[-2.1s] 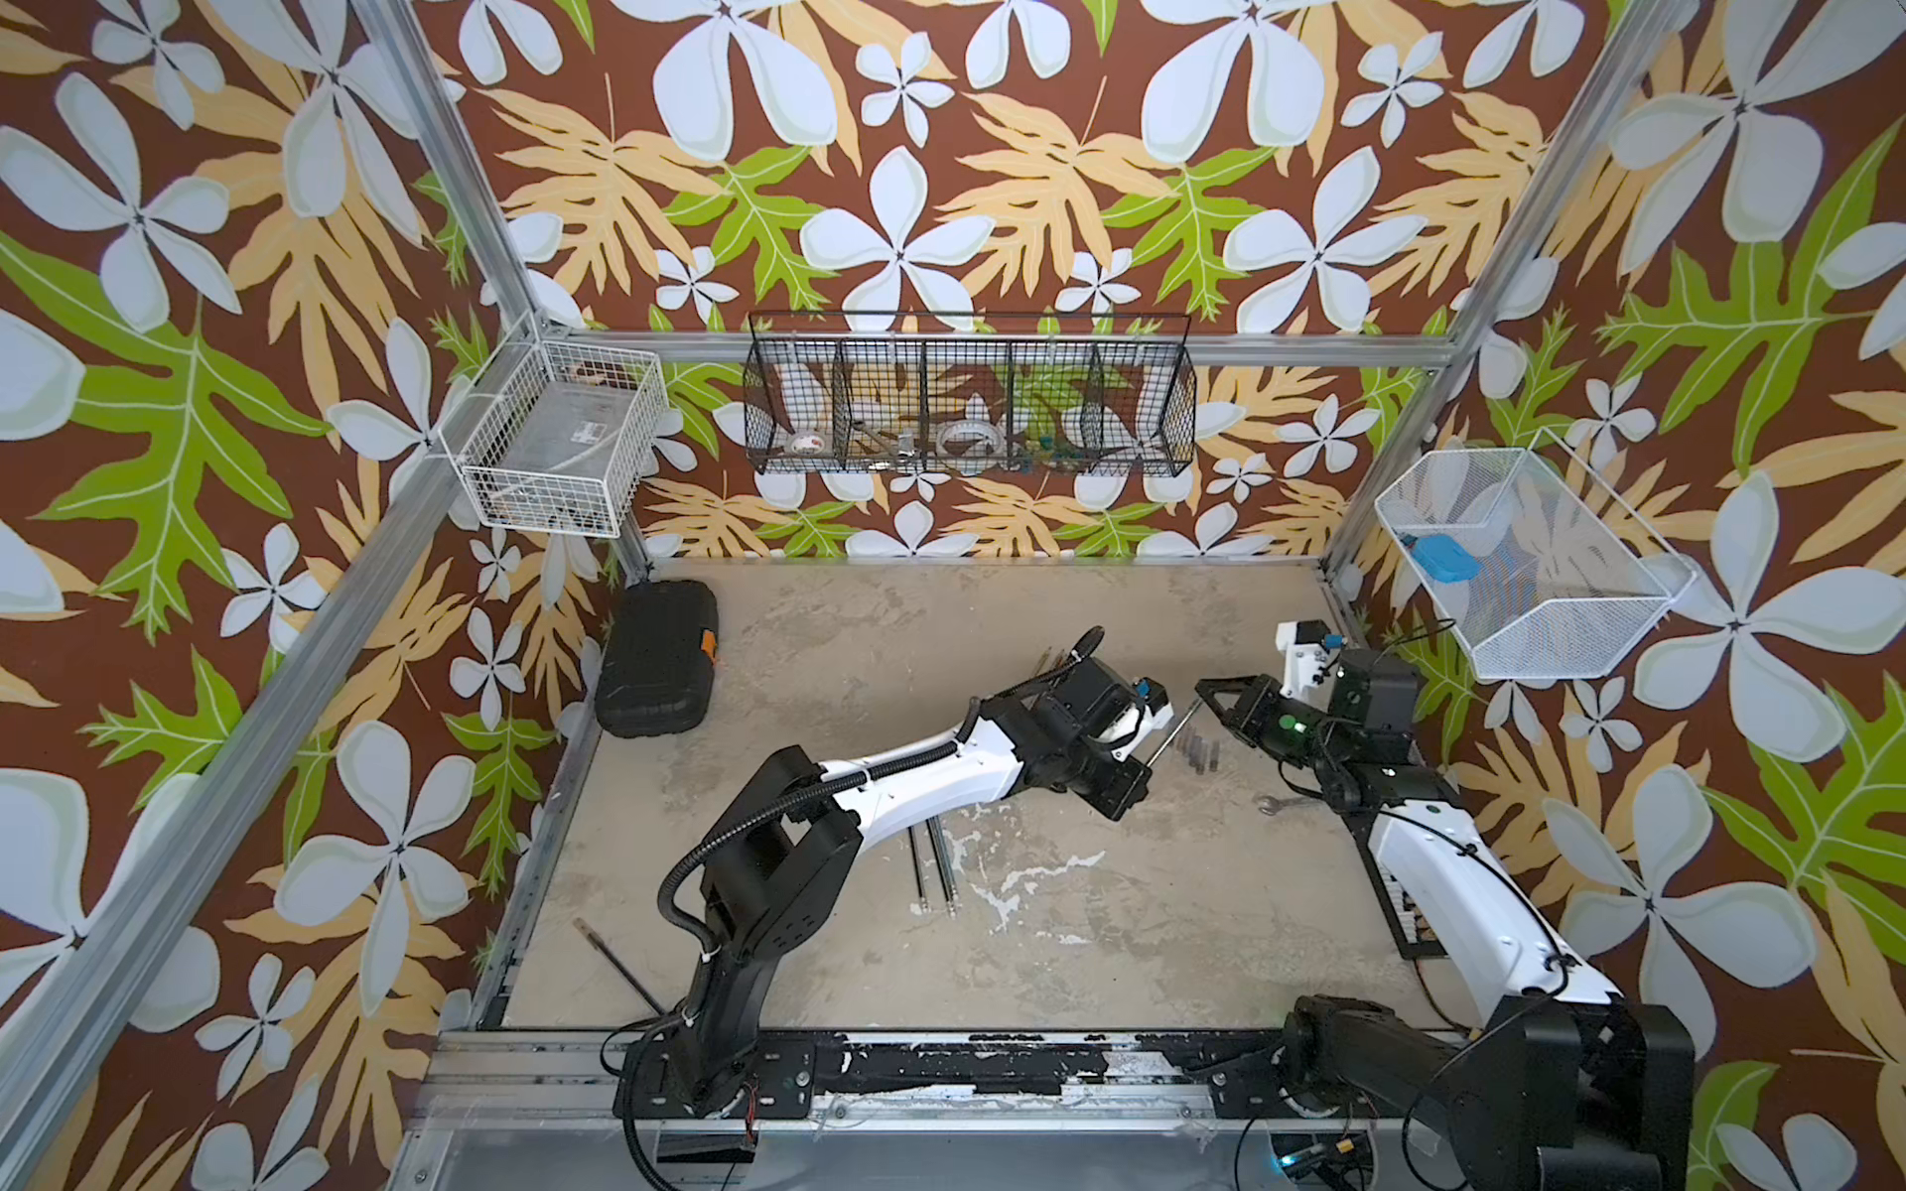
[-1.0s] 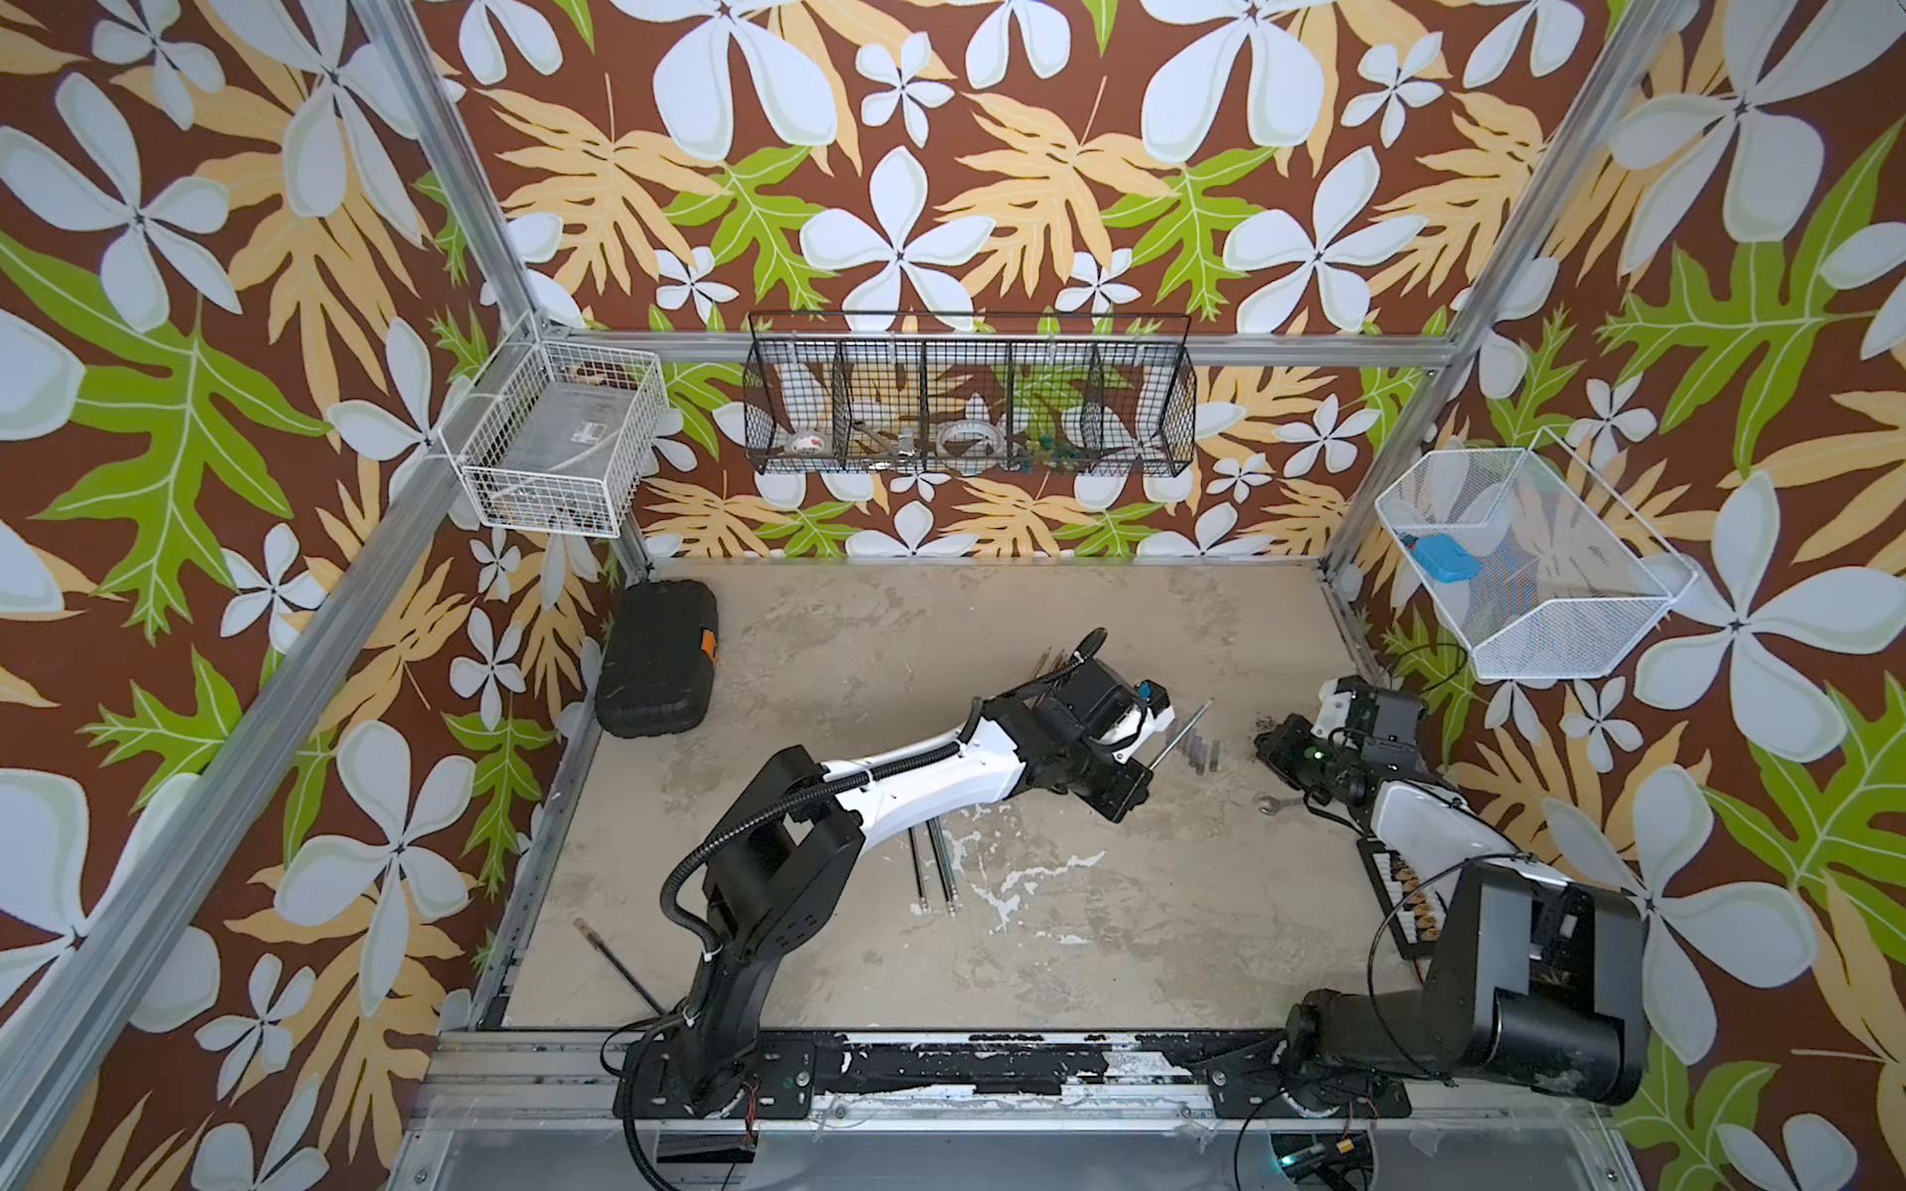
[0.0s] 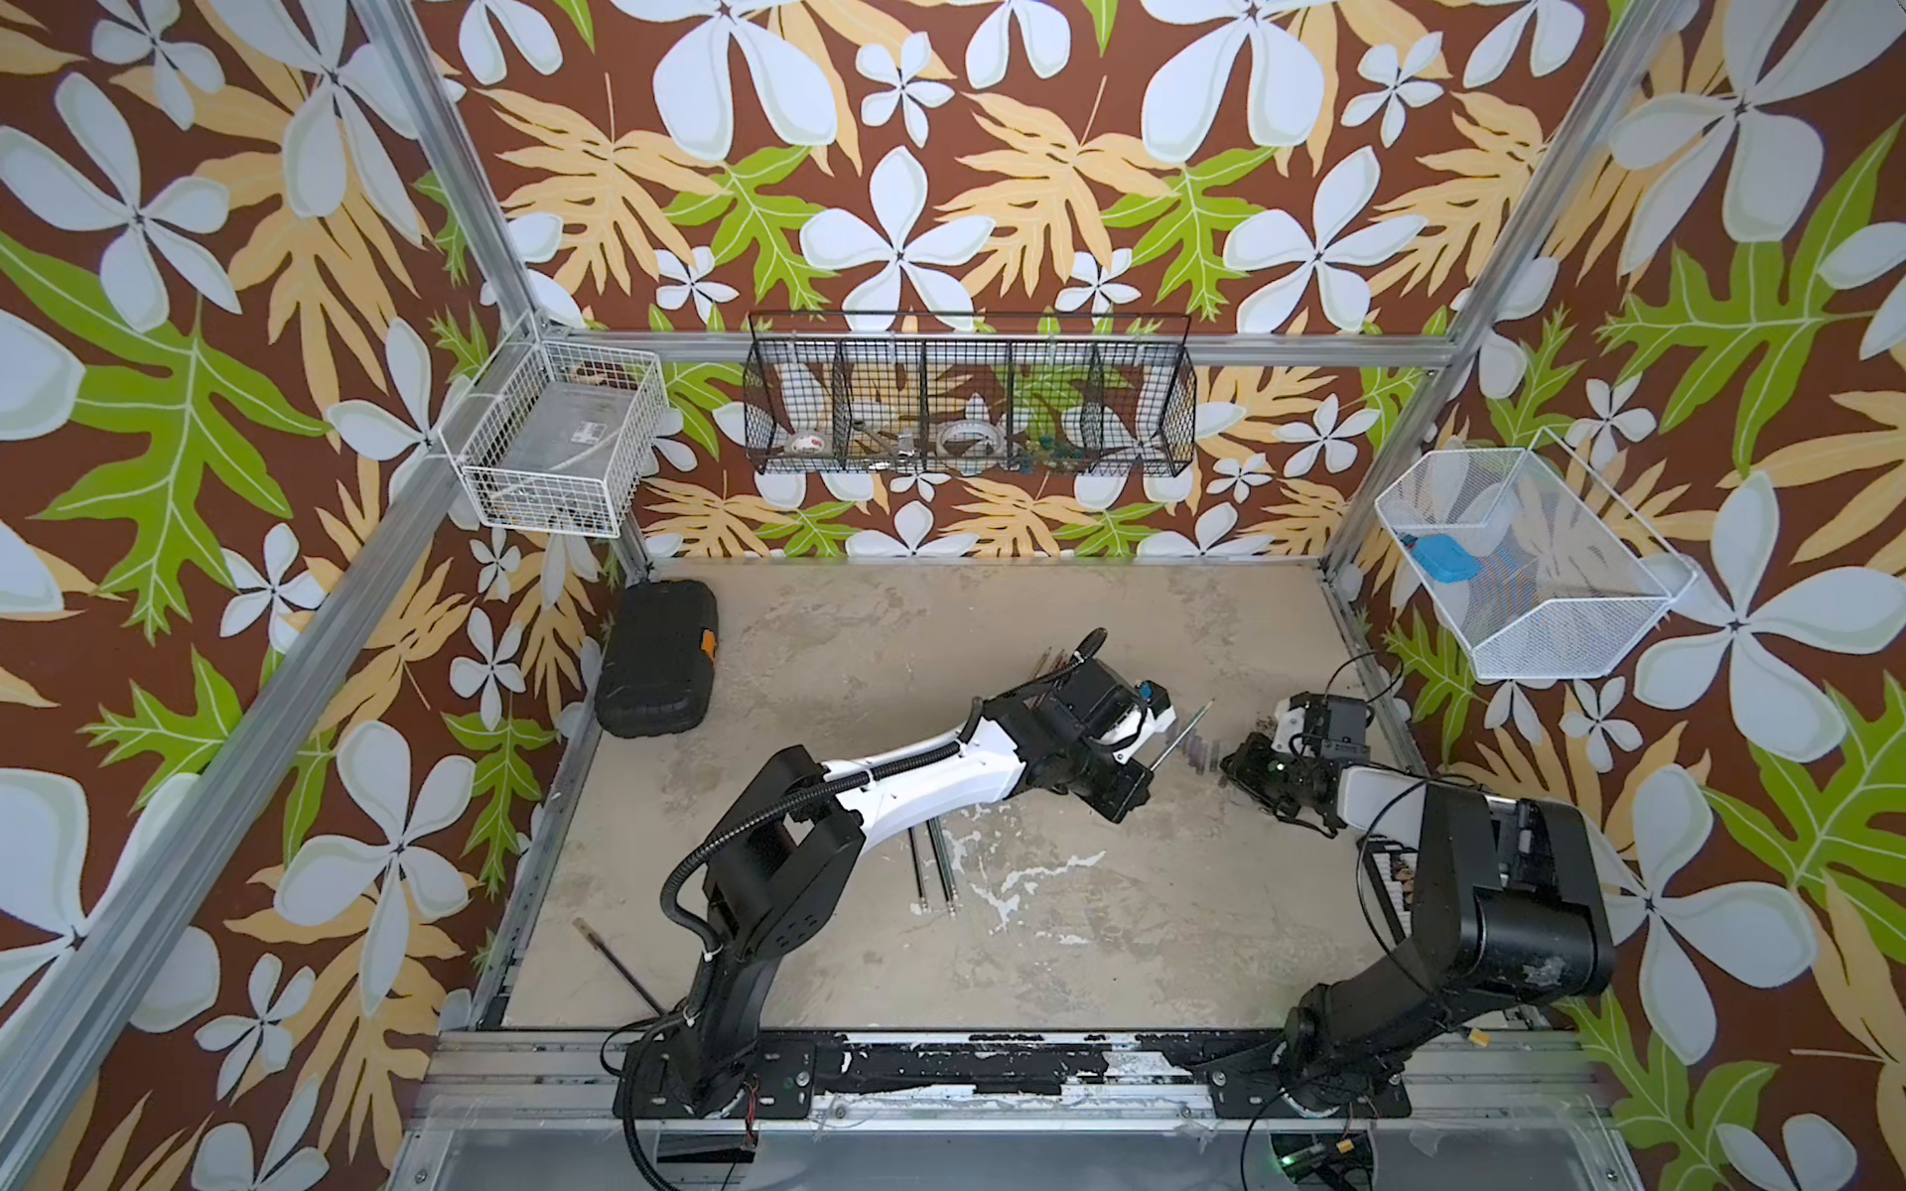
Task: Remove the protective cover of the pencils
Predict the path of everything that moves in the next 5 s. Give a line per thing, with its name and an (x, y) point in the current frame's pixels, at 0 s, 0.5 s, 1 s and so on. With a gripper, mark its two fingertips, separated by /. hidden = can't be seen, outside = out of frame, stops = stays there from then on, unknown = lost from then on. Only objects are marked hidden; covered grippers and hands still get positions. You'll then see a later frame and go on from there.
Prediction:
green pencil: (1162, 750) (1162, 750) (1124, 728) (1032, 672) (989, 658) (1004, 676) (1012, 688) stops
robot's left gripper: (1142, 796)/(1146, 799) (1143, 796)/(1147, 799) (1137, 791)/(1142, 794) (1031, 690)/(1035, 692) (984, 692)/(989, 694) (993, 709)/(1002, 712) (1000, 713)/(1015, 718) (1022, 702)/(1037, 706) (1045, 659)/(1060, 663) (1039, 634)/(1054, 640) (1022, 619)/(1036, 622)
robot's right gripper: (1224, 764)/(1231, 770) (1215, 760)/(1226, 769) (1214, 754)/(1224, 763) (1240, 772)/(1252, 779) (1237, 799)/(1249, 805) (1236, 799)/(1248, 806) (1235, 800)/(1247, 807) (1234, 801)/(1247, 808) (1215, 800)/(1230, 806) (1152, 811)/(1166, 813) (1167, 833)/(1183, 833)

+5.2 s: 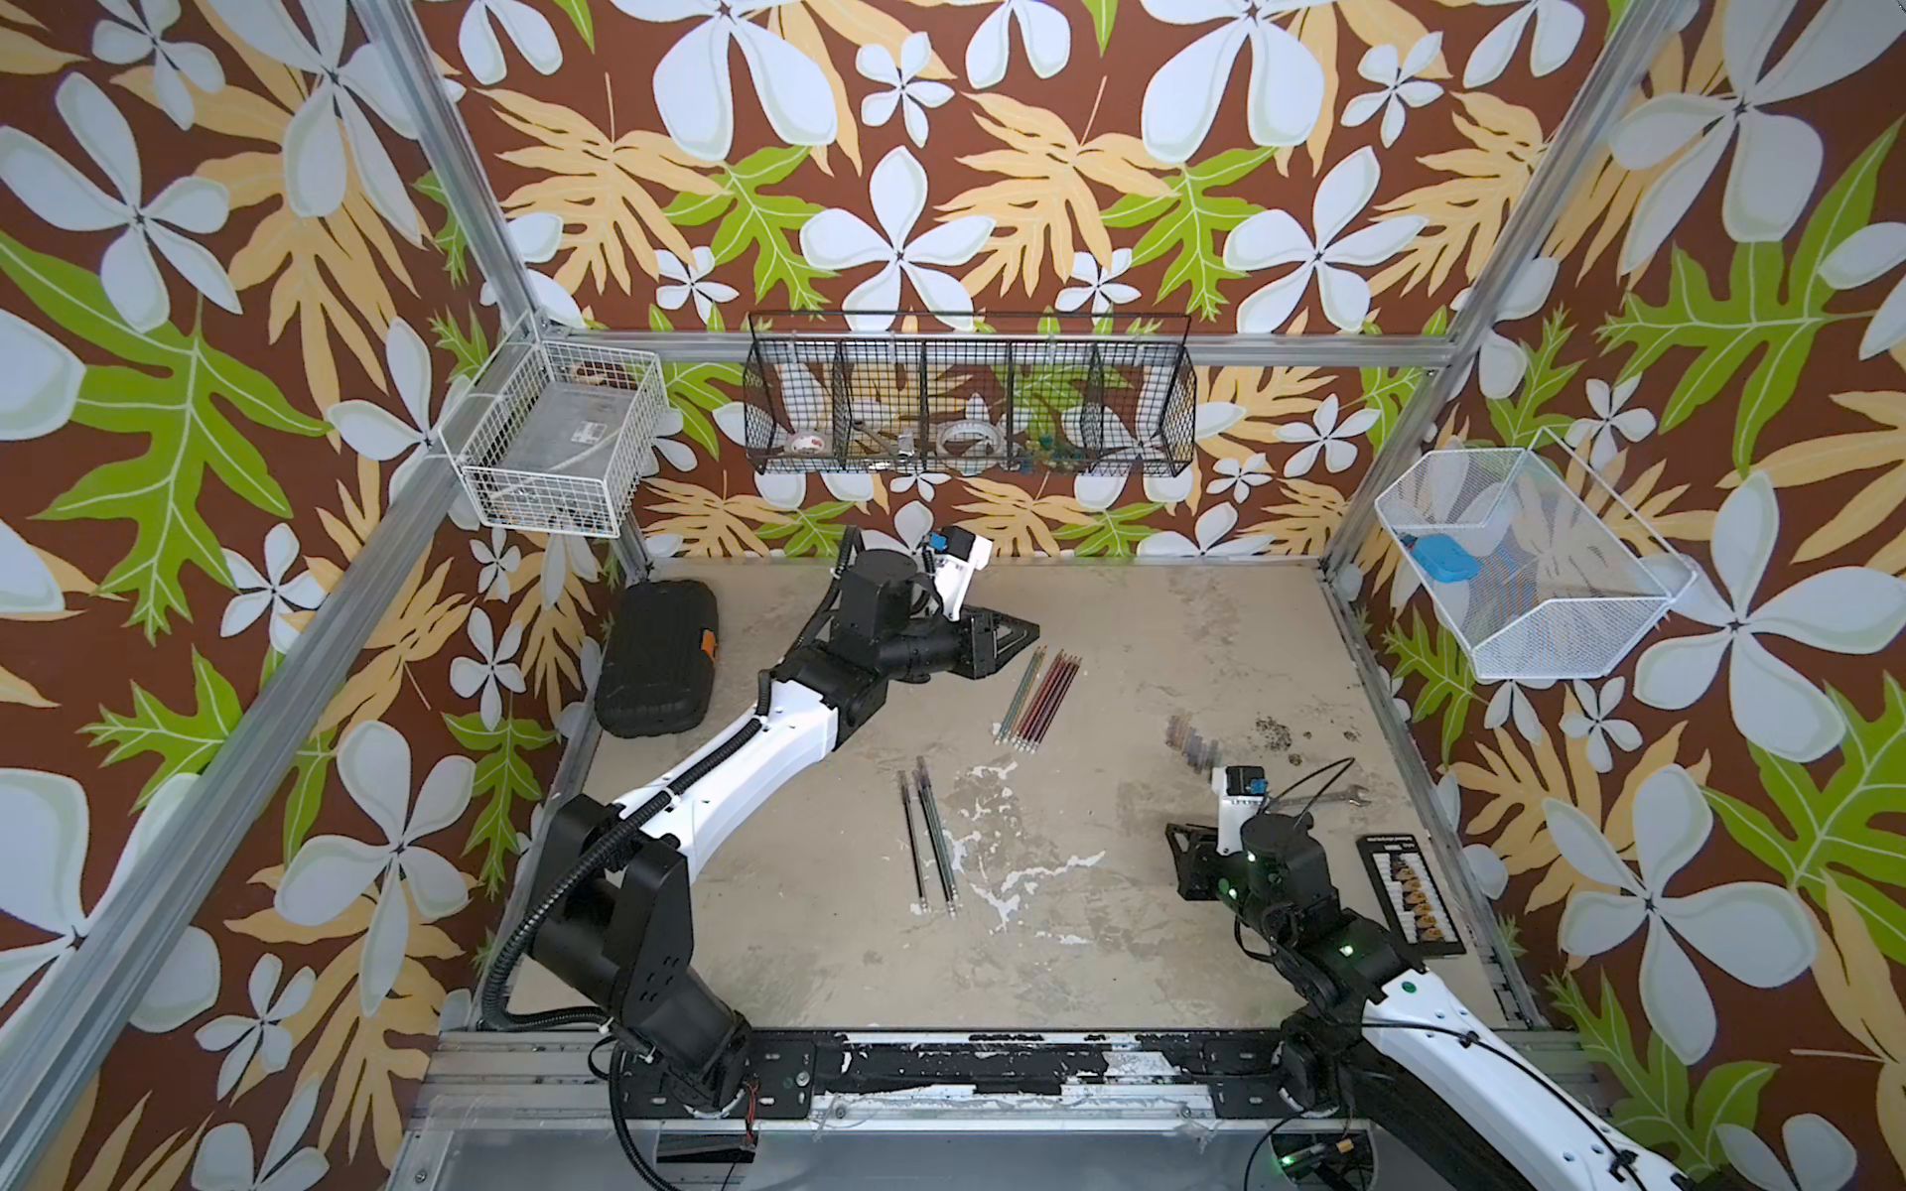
teal pencil: (935, 828) (935, 828) (935, 828) (935, 828) (935, 828) (935, 828) (947, 830) (960, 833) (1024, 827) (1135, 816) (1205, 803)
clear bluish pencil cap: (920, 768) (920, 768) (920, 768) (920, 768) (920, 768) (920, 768) hidden hidden hidden hidden (1239, 738)
robot's left gripper: (1023, 627)/(1037, 630) (1030, 630)/(1041, 632) (1031, 632)/(1042, 634) (1034, 626)/(1043, 628) (989, 606)/(1001, 607) (897, 576)/(909, 574) (881, 573)/(895, 568) (889, 574)/(902, 570) (930, 589)/(941, 587) (1119, 711)/(1134, 719) (1188, 802)/(1204, 819)
robot's right gripper: (1167, 829)/(1184, 830) (1163, 828)/(1179, 828) (1165, 826)/(1180, 826) (1168, 825)/(1184, 826) (1082, 788)/(1095, 788) (928, 747)/(940, 742) (914, 758)/(927, 753) (936, 765)/(946, 761) (986, 760)/(989, 760) (1217, 723)/(1220, 724) (1250, 707)/(1252, 708)

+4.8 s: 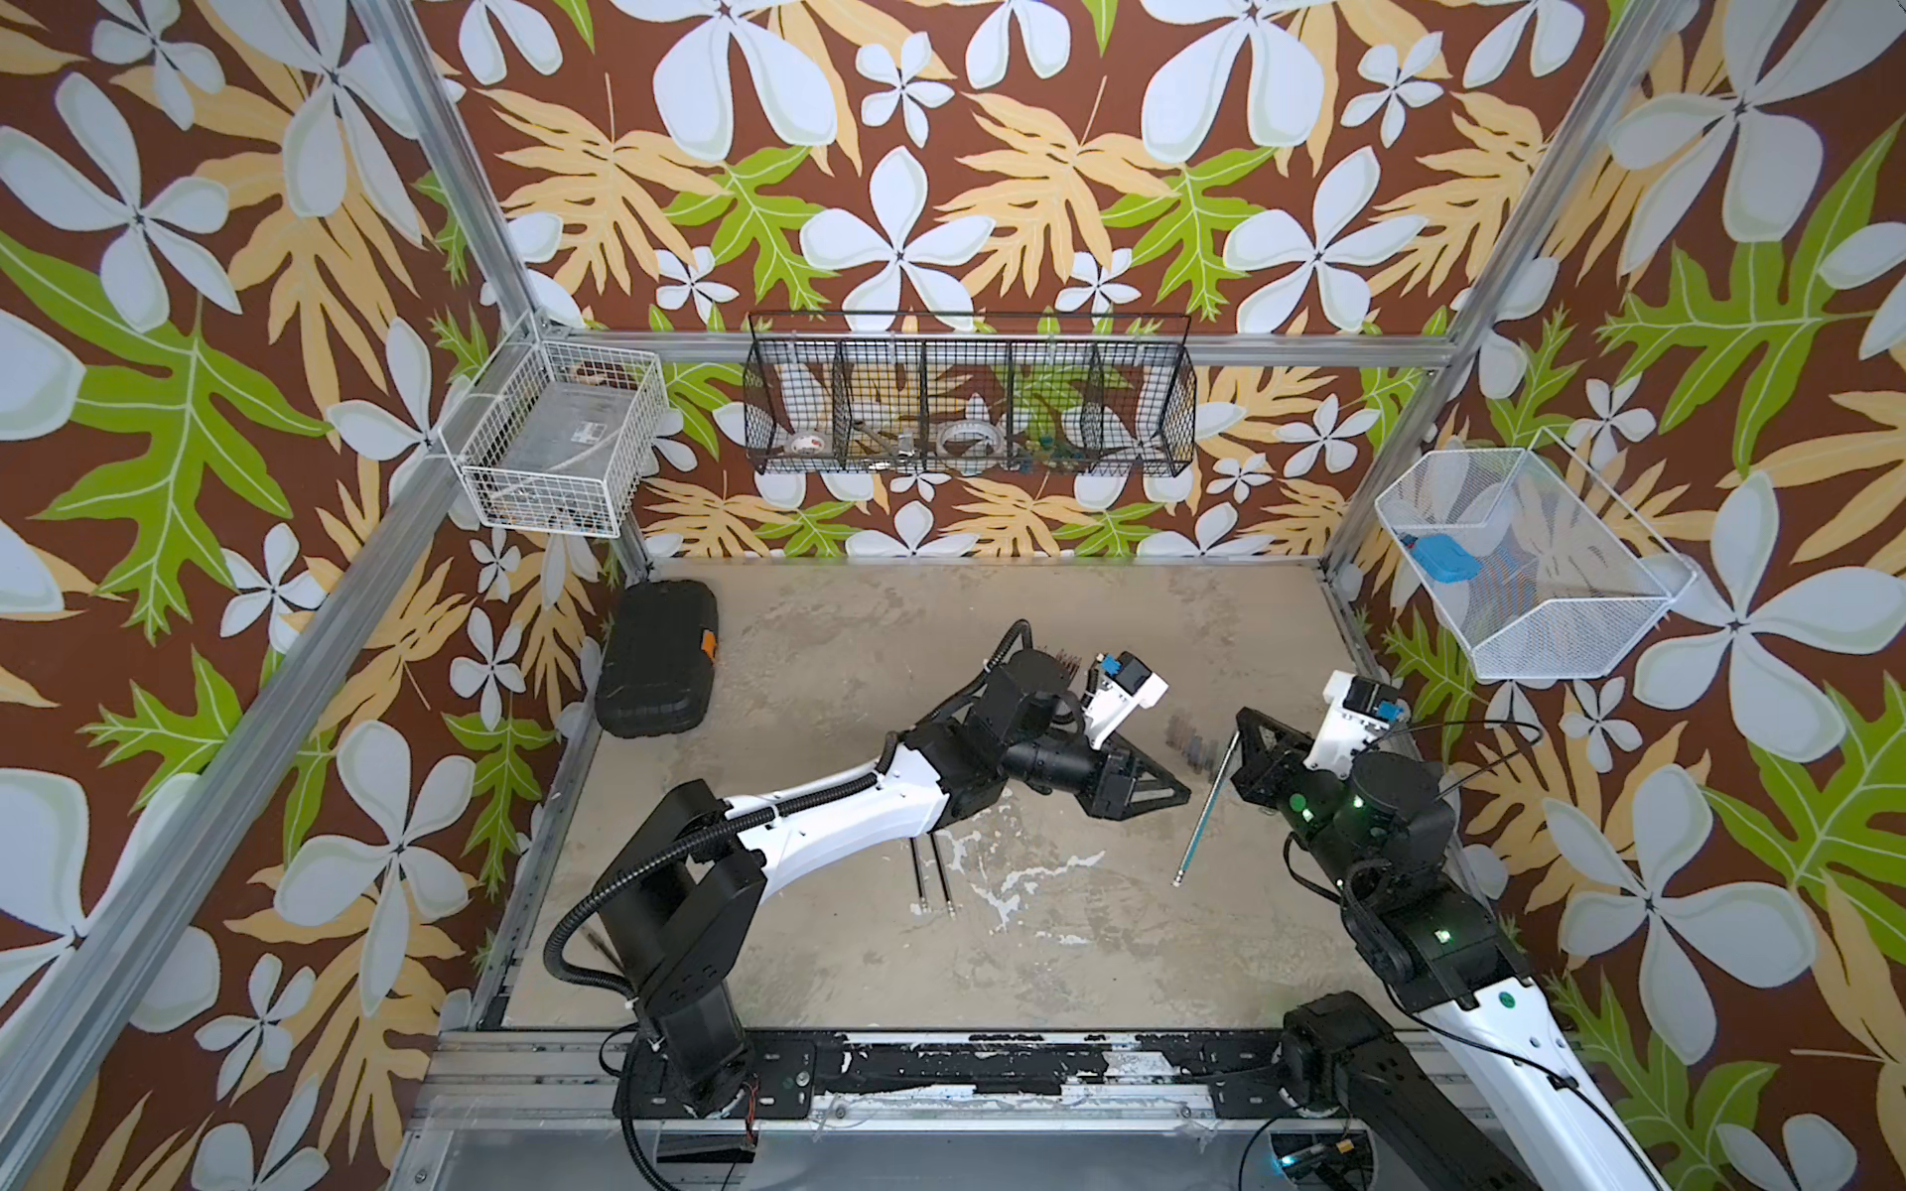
teal pencil: (1206, 810) (1203, 792) (1203, 783) (1203, 773) (1158, 745) (1147, 743) (1161, 735) (1168, 735) stops
clear bluish pencil cap: (1236, 744) (1245, 729) (1247, 725) (1250, 721) (1198, 699) (1190, 691) (1203, 686) (1211, 688) stops
robot's left gripper: (1174, 782)/(1189, 796) (1180, 801)/(1196, 816) (1183, 805)/(1193, 814) (1186, 809)/(1190, 812) (1142, 774)/(1147, 777) (1132, 778)/(1136, 781) (1136, 774)/(1140, 777) (1141, 774)/(1145, 777) (1148, 782)/(1153, 785) stops
robot's right gripper: (1241, 713)/(1244, 714) (1257, 705)/(1258, 706) (1284, 699)/(1286, 701) (1276, 702)/(1278, 704) (1178, 698)/(1215, 714) (1187, 695)/(1227, 716) (1202, 723)/(1248, 734) (1245, 691)/(1263, 700) (1227, 676)/(1238, 687) stops

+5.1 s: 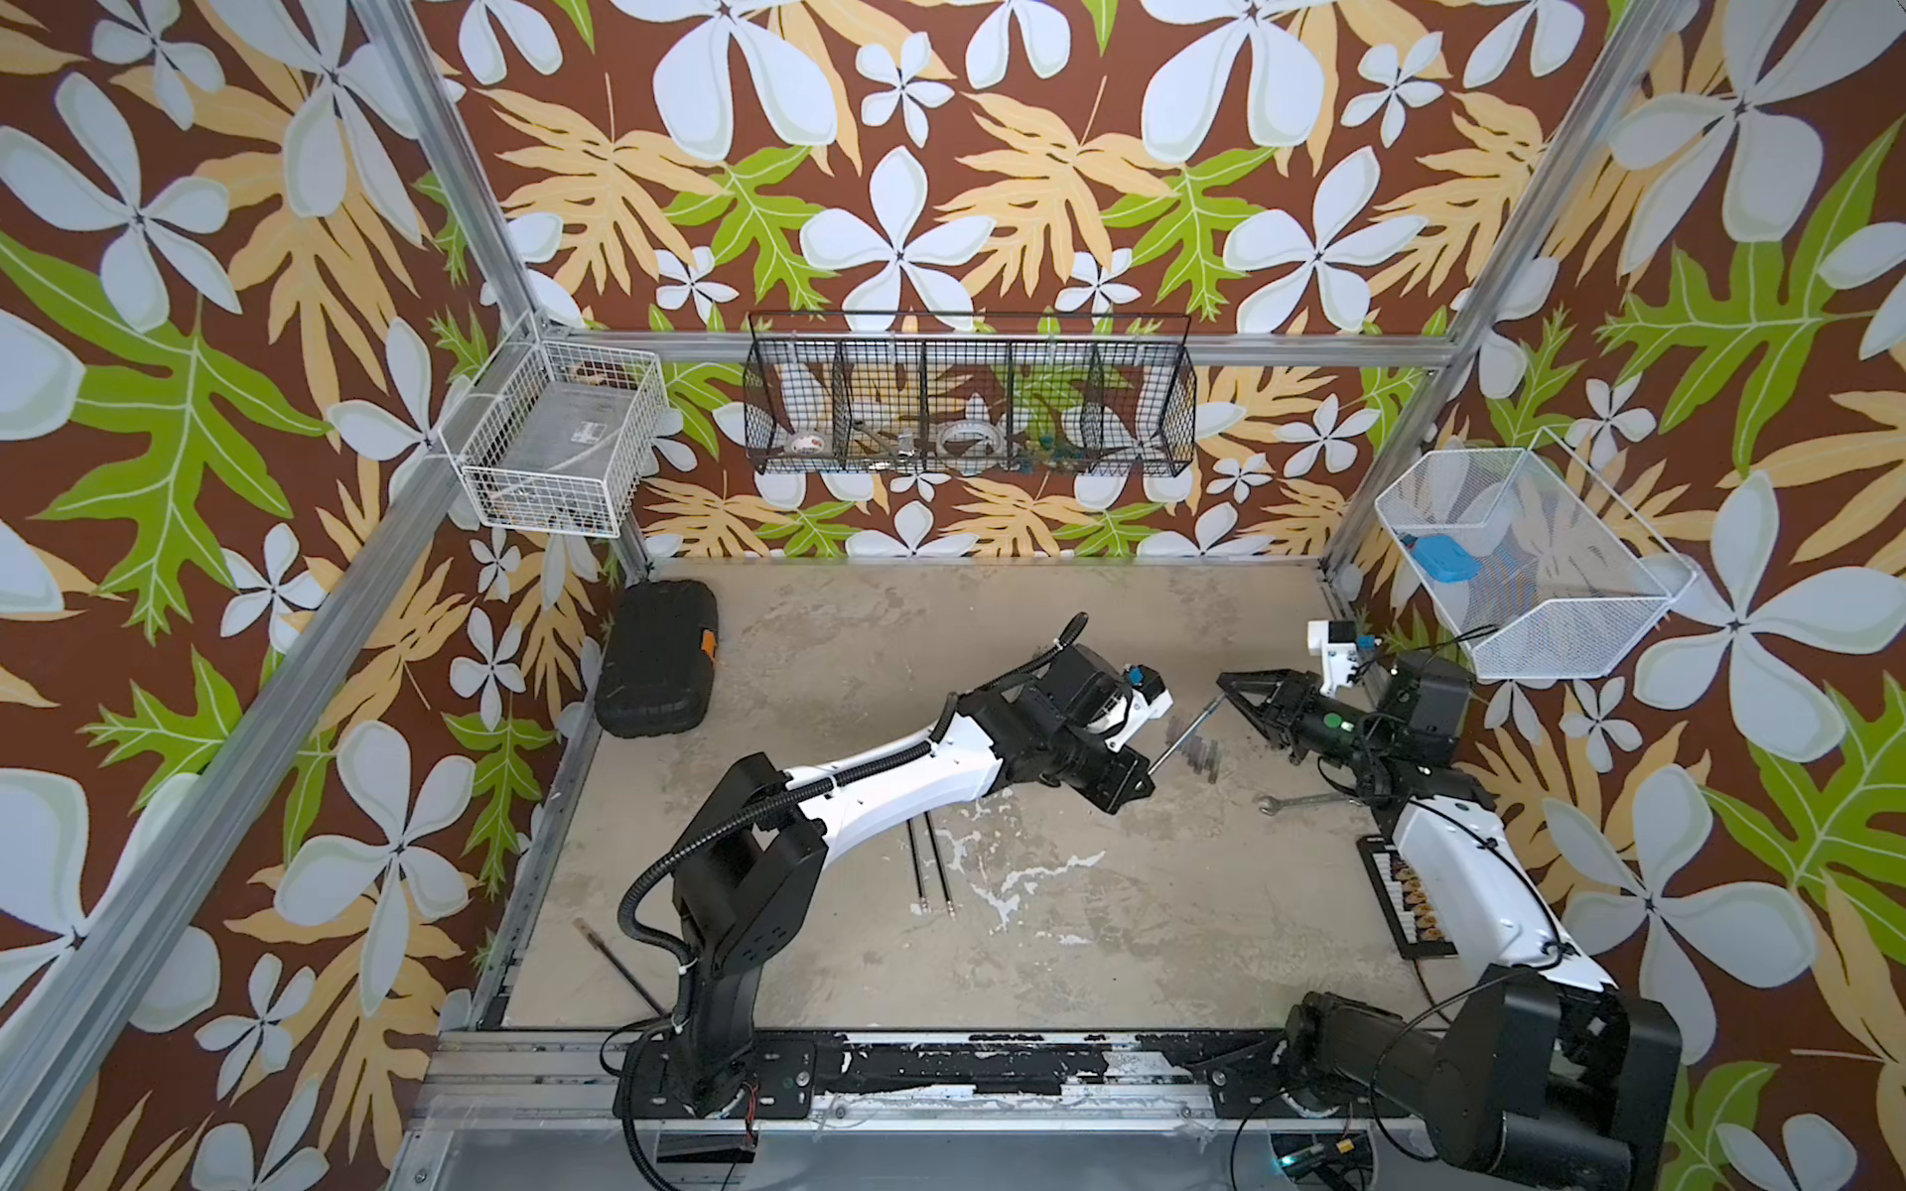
teal pencil: (1173, 744) (1170, 750) (1161, 739) (1148, 724) (1141, 711) stops
clear bluish pencil cap: (1218, 697) (1218, 703) (1232, 710) (1251, 720) (1258, 745) (1247, 781) (1245, 768) (1224, 777) stops
robot's left gripper: (1148, 788)/(1153, 791) (1143, 790)/(1147, 794) (1147, 769)/(1151, 773) (1127, 771)/(1131, 775) (1121, 745)/(1125, 748) stops
robot's right gripper: (1220, 678)/(1224, 686) (1218, 689)/(1219, 690) (1244, 679)/(1245, 681) (1291, 671)/(1292, 673) (1251, 743)/(1253, 745) (1249, 773)/(1251, 775) (1251, 751)/(1253, 753) (1232, 768)/(1234, 769) (1229, 760)/(1243, 771) stops

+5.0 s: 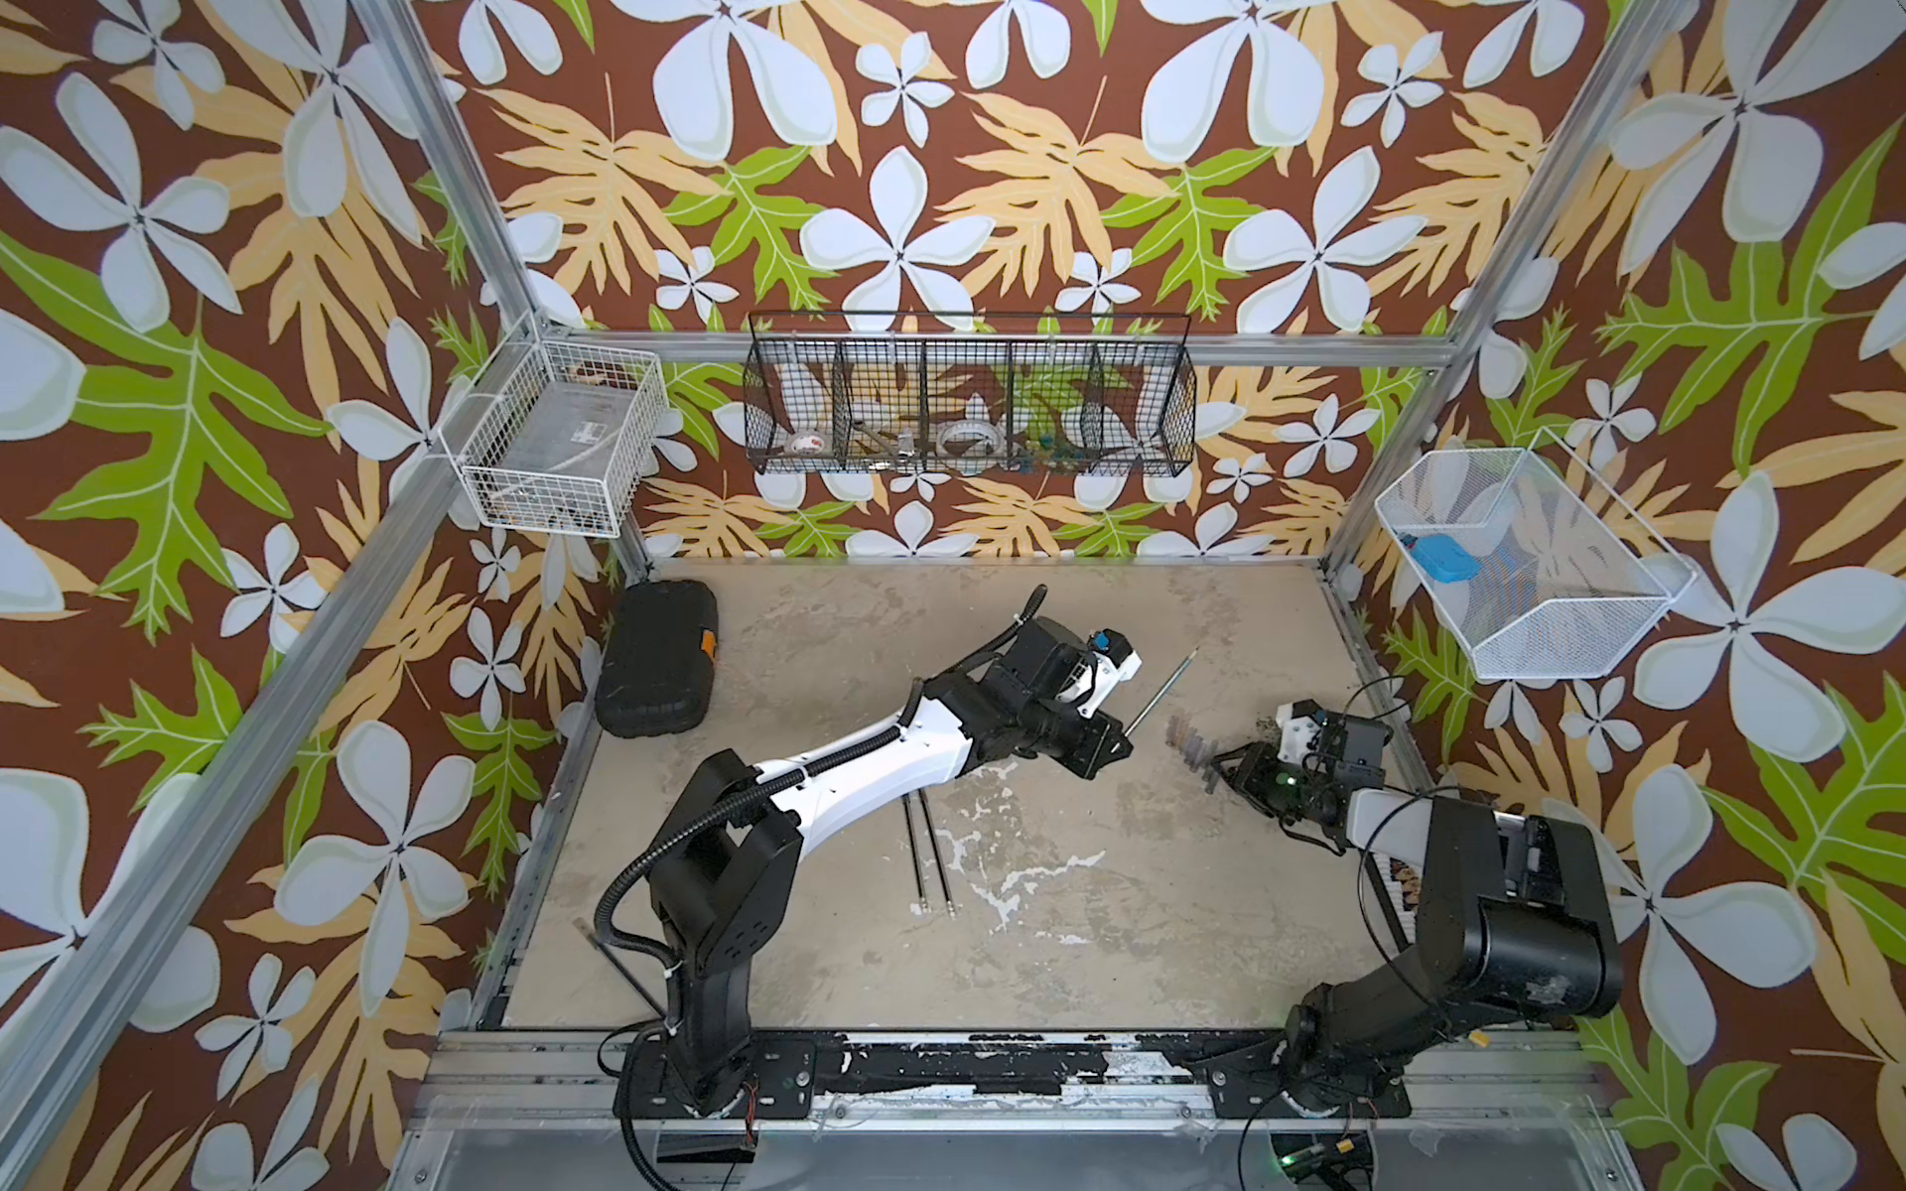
teal pencil: (1144, 709) (1060, 670) (1034, 670) (994, 657) (1006, 674) (1017, 686) stops
robot's left gripper: (1125, 747)/(1129, 749) (1055, 701)/(1059, 703) (1028, 704)/(1032, 704) (987, 687)/(992, 687) (999, 696)/(1004, 696) (1001, 712)/(1017, 714) (995, 682)/(1011, 684) (981, 691)/(998, 696) (988, 698)/(1003, 702) (975, 676)/(987, 678) (978, 672)/(988, 674)
robot's right gripper: (1215, 761)/(1228, 772) (1239, 771)/(1255, 779) (1237, 803)/(1258, 812) (1209, 804)/(1229, 809) (1209, 805)/(1231, 809) (1212, 802)/(1234, 805) (1206, 808)/(1228, 813) (1203, 810)/(1226, 817) (1207, 805)/(1231, 812) (1182, 817)/(1200, 821) (1058, 719)/(1071, 720)

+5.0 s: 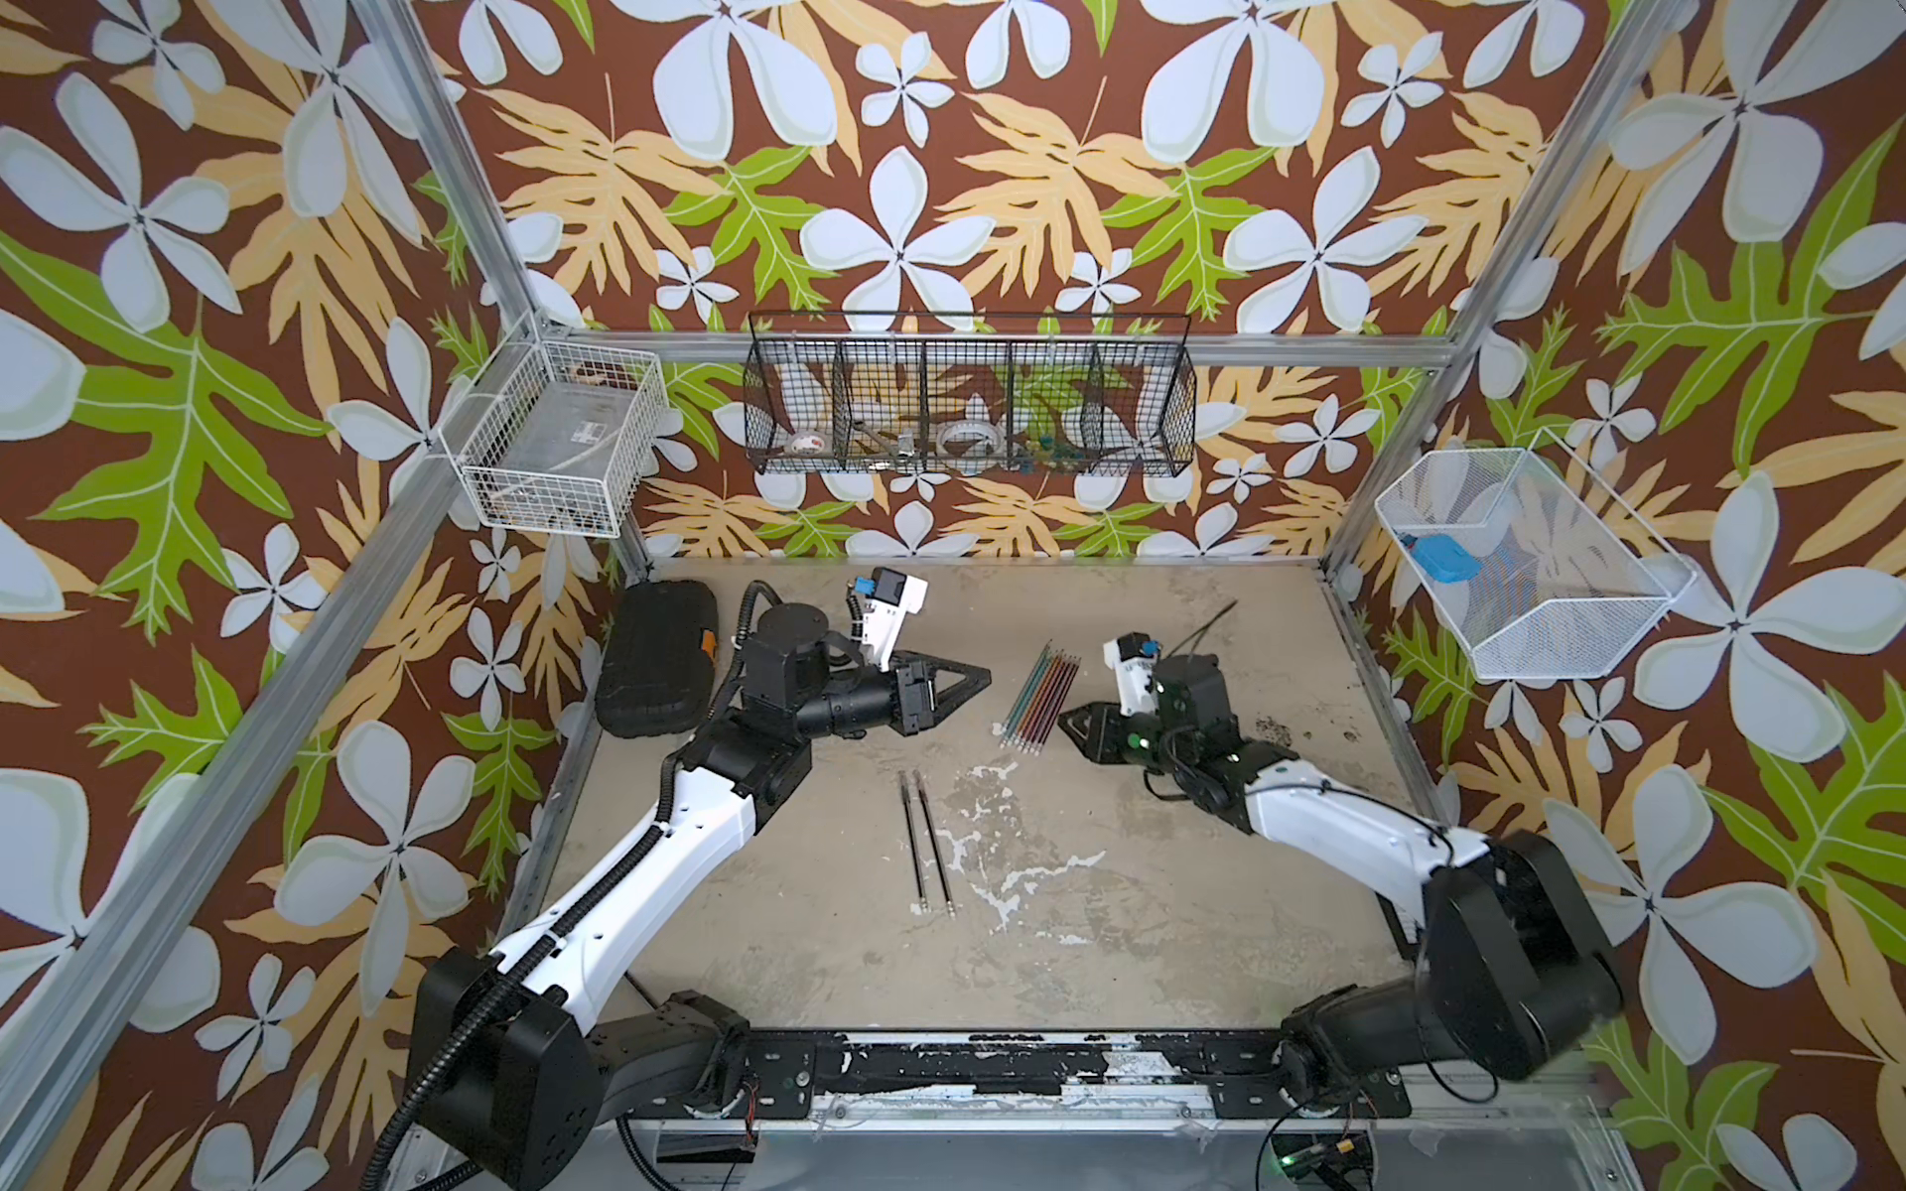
robot's left gripper: (978, 672)/(988, 674) (979, 671)/(988, 674) (980, 672)/(988, 675) (980, 672)/(989, 675) (980, 673)/(989, 675) (979, 672)/(988, 675) (980, 672)/(988, 674) (979, 671)/(987, 674) (979, 671)/(987, 673) (976, 670)/(984, 672) (939, 652)/(947, 653)
robot's right gripper: (1058, 719)/(1071, 720) (1014, 701)/(1022, 704) (1023, 721)/(1033, 723) (1019, 717)/(1028, 720) (1016, 717)/(1025, 719) (1013, 716)/(1022, 718) (1009, 714)/(1018, 717) (1005, 705)/(1014, 708) (1004, 706)/(1013, 709) (1001, 712)/(1010, 714) (939, 796)/(951, 792)

